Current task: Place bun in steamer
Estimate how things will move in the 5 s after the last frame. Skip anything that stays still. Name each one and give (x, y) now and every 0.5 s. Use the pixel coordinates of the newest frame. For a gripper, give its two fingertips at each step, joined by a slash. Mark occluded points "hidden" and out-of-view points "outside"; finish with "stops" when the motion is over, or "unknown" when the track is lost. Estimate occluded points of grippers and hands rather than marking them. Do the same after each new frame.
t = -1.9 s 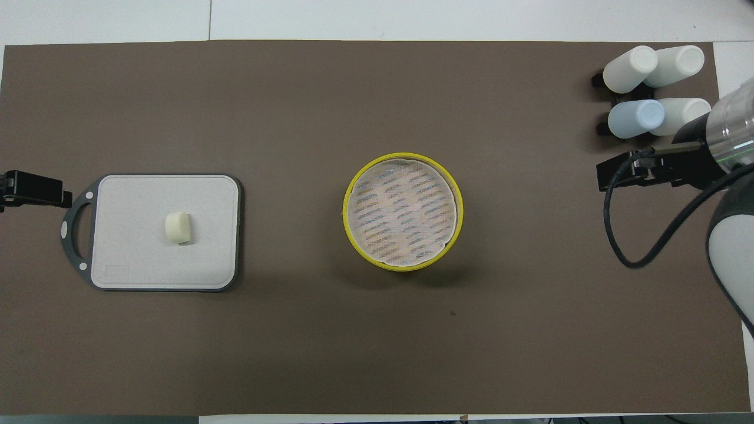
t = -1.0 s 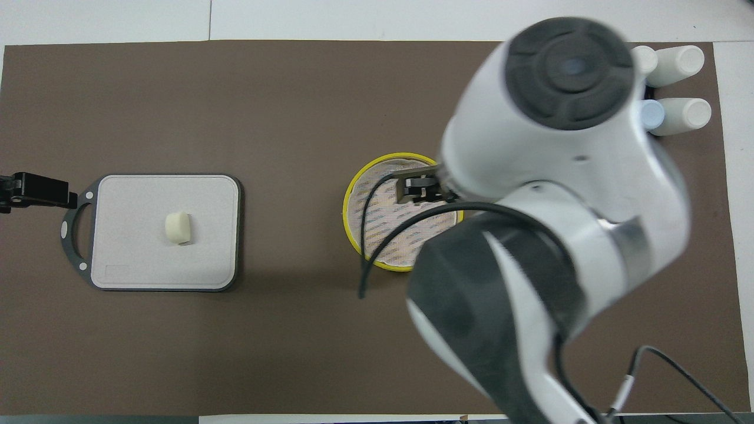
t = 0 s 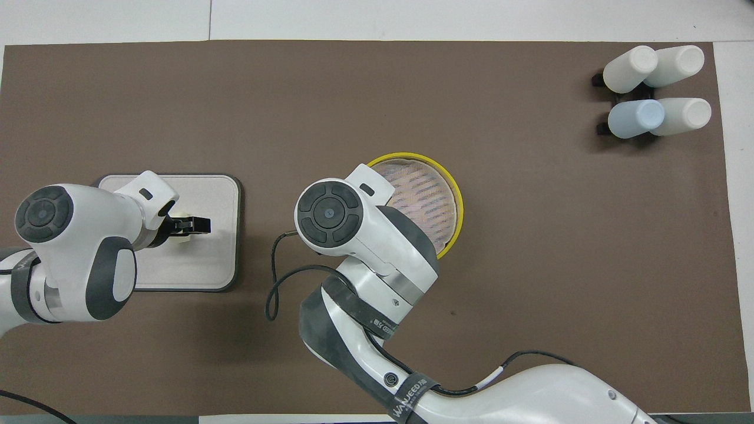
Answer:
small white bun: (178, 227) (178, 227) (179, 225) (155, 209) (180, 179) (272, 175) hidden hidden hidden (384, 196) hidden
yellow-rimmed steamer lid: (403, 211) (405, 211) (415, 213) (510, 173) (615, 150) (642, 153) (643, 155) (642, 157) (639, 155) (569, 161) (465, 183)
robot's left gripper: (204, 227)/(161, 231) (196, 226)/(158, 230) (189, 228)/(172, 230) (172, 212)/(154, 214) (174, 173)/(151, 179) (322, 175)/(302, 180) (397, 195)/(380, 199) (400, 197)/(373, 202) (398, 189)/(355, 199) (279, 159)/(228, 176) (127, 168)/(69, 178)
robot's right gripper: (372, 227)/(327, 233) (356, 230)/(338, 232) (353, 228)/(348, 229) (429, 192)/(425, 193) (572, 179)/(567, 181) (592, 184)/(588, 187) (595, 187)/(590, 190) (593, 188)/(589, 190) (591, 188)/(586, 190) (551, 183)/(547, 185) (373, 223)/(368, 224)

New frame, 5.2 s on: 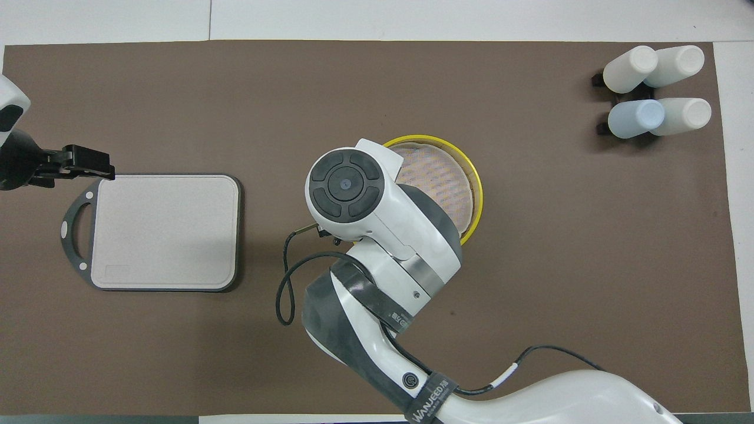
yellow-rimmed steamer lid: (422, 194) (413, 198) (404, 207) stops
robot's left gripper: (109, 172)/(51, 180) (97, 176)/(39, 183) (90, 178)/(32, 185) (83, 178)/(24, 185) (75, 182)/(14, 189) (85, 182)/(24, 189) stops
robot's right gripper: (362, 221)/(358, 222) (356, 218)/(352, 219) (350, 226)/(346, 227) (350, 228)/(346, 229) (355, 226)/(340, 229) (424, 185)/(375, 193) (589, 170)/(529, 176) (643, 188)/(578, 192) (661, 186)/(596, 191) (678, 181)/(612, 184) (716, 181)/(650, 179)

